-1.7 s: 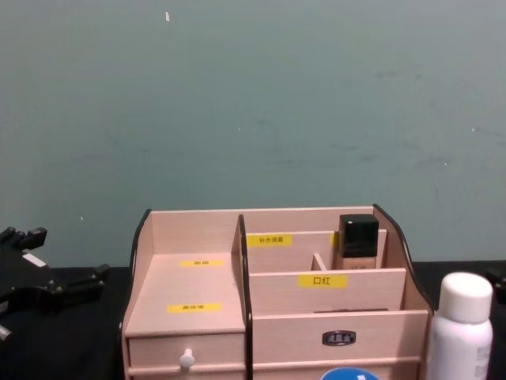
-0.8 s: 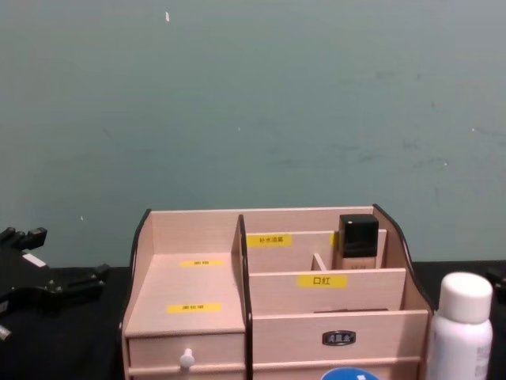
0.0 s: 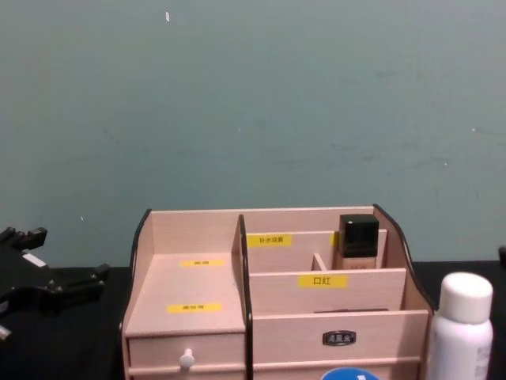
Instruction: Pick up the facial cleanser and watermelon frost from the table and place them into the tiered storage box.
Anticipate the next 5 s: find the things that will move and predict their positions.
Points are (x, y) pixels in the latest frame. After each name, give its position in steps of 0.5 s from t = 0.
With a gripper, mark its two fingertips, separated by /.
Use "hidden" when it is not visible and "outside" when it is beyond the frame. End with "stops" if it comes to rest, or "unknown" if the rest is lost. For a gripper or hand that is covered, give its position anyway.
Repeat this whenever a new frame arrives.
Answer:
white spray bottle: (457, 363) (457, 363) (457, 363) (457, 363) (457, 363) (457, 363) (457, 363) (457, 363) (457, 362) (458, 358) (459, 349)
robot's right gripper: outside outside outside outside (472, 366)/outside (442, 356)/(491, 321) (423, 348)/(471, 315) (418, 348)/(465, 315) (427, 340)/(456, 320) (427, 340)/(456, 320) (428, 327)/(457, 307)

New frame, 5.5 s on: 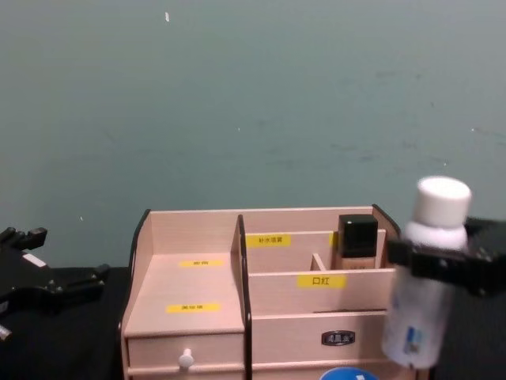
white spray bottle: (426, 273) (347, 196) (306, 181) (293, 186) (288, 191) (285, 207) (283, 222) (281, 231) (275, 241) (271, 245) (271, 245)
robot's right gripper: (396, 251)/(425, 232) (319, 175)/(350, 160) (275, 159)/(306, 145) (265, 168)/(295, 154) (261, 170)/(291, 157) (264, 182)/(294, 169) (260, 203)/(289, 190) (258, 217)/(286, 203) (256, 217)/(288, 201) (250, 217)/(297, 194) (283, 176)/(333, 150)

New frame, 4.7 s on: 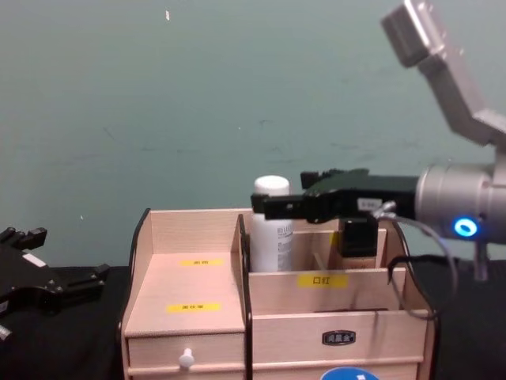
robot's right gripper: (257, 204)/(305, 181) (311, 181)/(364, 152) (364, 298)/(423, 256) outside/(426, 377) outside outside outside outside/(382, 368) outside/(370, 374) outside/(366, 376) outside/(363, 378)

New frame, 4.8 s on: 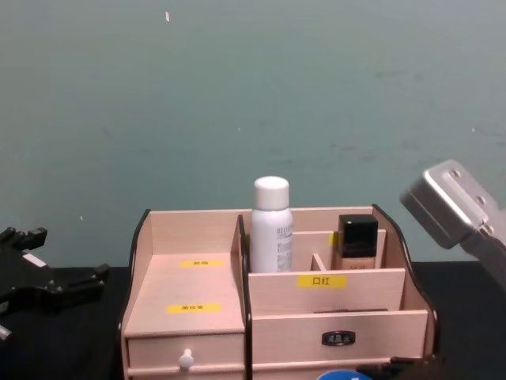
clear jar with blue lid: (344, 378) (338, 378) (310, 362) (242, 318) (197, 284) (198, 261) (198, 258) (198, 259) (198, 264) (195, 268) (195, 268)
robot's right gripper: outside/(363, 378) outside/(363, 378) (300, 369)/(340, 332) (203, 308)/(249, 269) (164, 269)/(210, 236) (174, 251)/(216, 224) (176, 247)/(216, 221) (173, 249)/(213, 224) (177, 255)/(216, 231) (171, 254)/(226, 221) (176, 198)/(235, 168)

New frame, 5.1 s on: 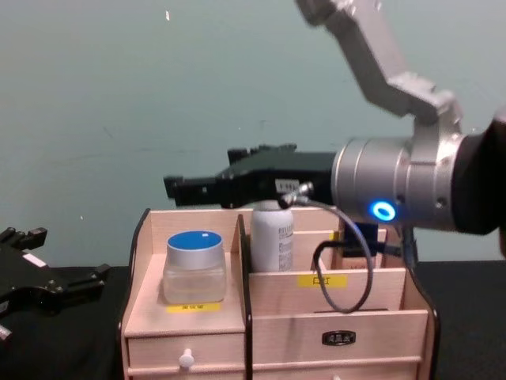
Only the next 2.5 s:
robot's right gripper: (173, 185)/(233, 156) (216, 94)/(281, 72) (429, 81)/(501, 54) (485, 191)/outside (473, 237)/outside (471, 239)/outside

